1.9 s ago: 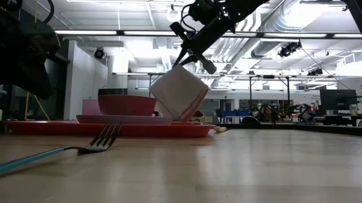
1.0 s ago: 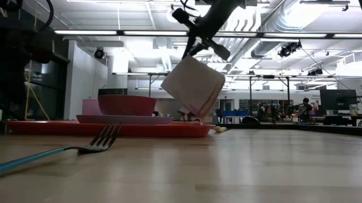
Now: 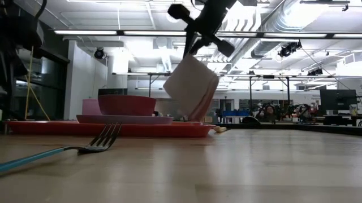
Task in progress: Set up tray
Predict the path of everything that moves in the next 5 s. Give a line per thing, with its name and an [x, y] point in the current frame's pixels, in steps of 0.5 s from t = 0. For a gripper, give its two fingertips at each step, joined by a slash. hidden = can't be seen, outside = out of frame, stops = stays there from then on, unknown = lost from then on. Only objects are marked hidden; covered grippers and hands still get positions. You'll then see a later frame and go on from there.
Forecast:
folded white napkin with red stripes: [191, 88] [187, 101] [194, 108] [198, 111] [201, 113] [201, 115] [202, 118] [201, 119] [200, 120] [198, 121] [196, 121]
robot's left gripper: [4, 83]/outside outside outside [6, 68]/outside [5, 68]/outside [5, 68]/outside [6, 67]/outside [6, 67]/outside [6, 67]/outside [5, 67]/outside [1, 67]/outside
robot's right gripper: [184, 58]/[184, 58] [182, 79]/[182, 79] [192, 91]/[192, 91] [203, 96]/[203, 96] [197, 103]/[197, 103] [199, 106]/[199, 106] [195, 116]/[195, 116] [196, 116]/[196, 116] [193, 123]/[193, 123] [199, 125]/[199, 125] [198, 125]/[198, 125]

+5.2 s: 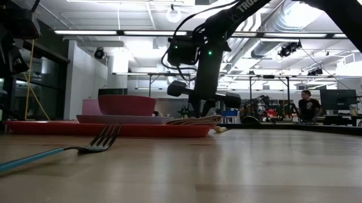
robot's left gripper: [1, 67]/outside [1, 67]/outside [1, 67]/outside outside outside outside outside outside stops
robot's right gripper: [199, 124]/[199, 124] [200, 125]/[200, 125] [199, 124]/[199, 124] [195, 123]/[195, 123] [189, 131]/[189, 131] [191, 132]/[191, 132] [189, 132]/[189, 132] [192, 133]/[192, 133] [193, 129]/[193, 129] [188, 128]/[188, 128] [188, 128]/[189, 128]

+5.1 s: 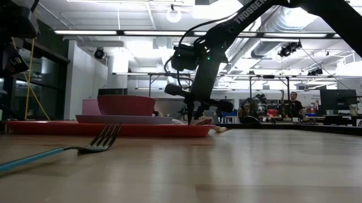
robot's left gripper: outside outside outside outside outside outside [1, 53]/outside [3, 33]/outside outside outside [19, 50]/[17, 34]
robot's right gripper: [189, 128]/[189, 128] [188, 127]/[188, 127] [184, 126]/[192, 129] [186, 117]/[198, 121] [193, 98]/[204, 102] [187, 81]/[198, 86] [180, 74]/[188, 81] [173, 64]/[181, 74] [183, 27]/[191, 39] outside outside/[265, 2]

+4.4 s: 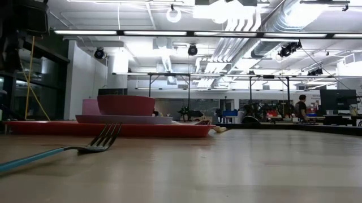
fork with blue handle: [57, 151] [57, 151] [57, 151] [57, 151] [57, 151] [57, 151] [57, 151] [54, 150] [50, 150] stops
robot's left gripper: outside [4, 51]/[0, 35] [48, 60]/[51, 46] [66, 66]/[73, 52] [70, 65]/[83, 53] [77, 93]/[98, 83] [53, 117]/[75, 112] [51, 114]/[75, 108] [69, 114]/[92, 107] [53, 150]/[77, 146] [41, 161]/[67, 158]
robot's right gripper: outside/[225, 1] outside outside/[270, 8] outside/[278, 13] outside/[278, 14] outside/[281, 15] outside/[284, 13] outside/[285, 14] stops

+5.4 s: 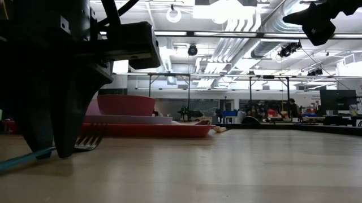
fork with blue handle: [48, 151] [48, 151] [46, 151] [57, 138] [101, 100] [154, 73] [186, 74] [197, 85] [192, 103] [187, 116] [187, 122]
robot's left gripper: [36, 161]/[62, 159] [40, 161]/[65, 158] [54, 158]/[60, 158] [77, 134]/[77, 134] [132, 95]/[132, 95] [176, 59]/[176, 59] [195, 64]/[195, 64] [201, 78]/[201, 78] [195, 96]/[195, 96] [188, 106]/[188, 106] [187, 117]/[188, 117]
robot's right gripper: outside/[287, 15] outside/[287, 15] outside/[287, 15] outside/[287, 16] outside/[288, 16] outside/[287, 16] outside/[288, 16] outside/[293, 11] stops

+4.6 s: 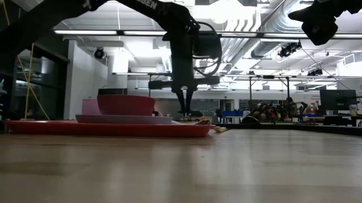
fork with blue handle: [186, 117] [188, 123] stops
robot's left gripper: [186, 108]/[187, 108] [187, 117]/[188, 117] [188, 117]/[189, 117] [188, 117]/[189, 117] [187, 117]/[194, 116] [187, 113]/[195, 111] [184, 75]/[192, 72] [158, 38]/[166, 35] [137, 4]/outside outside outside
robot's right gripper: outside/[293, 11] outside/[293, 11] outside/[295, 11] outside/[298, 9] outside/[298, 9] outside/[298, 9] outside/[301, 7] outside outside outside/[286, 0] outside/[283, 7]

